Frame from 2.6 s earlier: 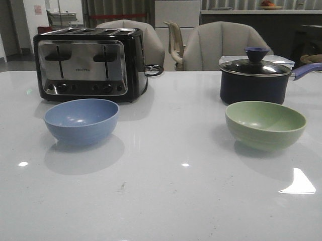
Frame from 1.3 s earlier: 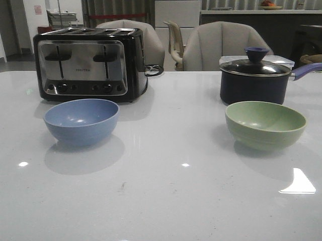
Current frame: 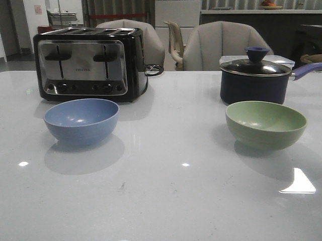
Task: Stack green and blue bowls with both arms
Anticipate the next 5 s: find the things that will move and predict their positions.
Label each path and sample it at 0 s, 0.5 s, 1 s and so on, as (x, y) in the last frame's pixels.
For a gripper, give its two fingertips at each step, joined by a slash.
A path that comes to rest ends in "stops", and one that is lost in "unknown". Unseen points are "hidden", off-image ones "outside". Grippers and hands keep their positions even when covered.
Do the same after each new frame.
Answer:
green bowl: (266, 126) (266, 126) (266, 126) (265, 115) (252, 99) (189, 121) (158, 154) (158, 160) stops
robot's left gripper: outside outside outside outside outside outside outside outside outside outside outside/(34, 91)
robot's right gripper: outside (304, 105)/outside (281, 127)/(312, 130) (288, 130)/(299, 131) (290, 86)/(302, 87) (214, 109)/(224, 110) (183, 154)/(196, 153) (183, 119)/(205, 117) (278, 77)/(305, 71) (319, 89)/outside (319, 90)/outside

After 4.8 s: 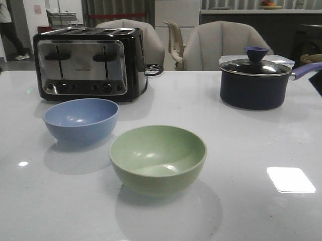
blue bowl: (81, 122) (81, 122) (82, 116) (85, 85) (121, 78) (149, 118) (158, 143) stops
robot's left gripper: outside (33, 112)/(64, 115) (44, 127)/(61, 129) (43, 102)/(50, 102) (91, 70)/(98, 71) (130, 119)/(136, 120) (124, 126)/(145, 132) (79, 37)/(105, 40) outside outside outside
robot's right gripper: (319, 90)/outside (319, 90)/outside (319, 90)/outside (319, 90)/outside (319, 90)/outside (320, 90)/outside (320, 90)/outside (320, 90)/outside (320, 90)/outside outside outside

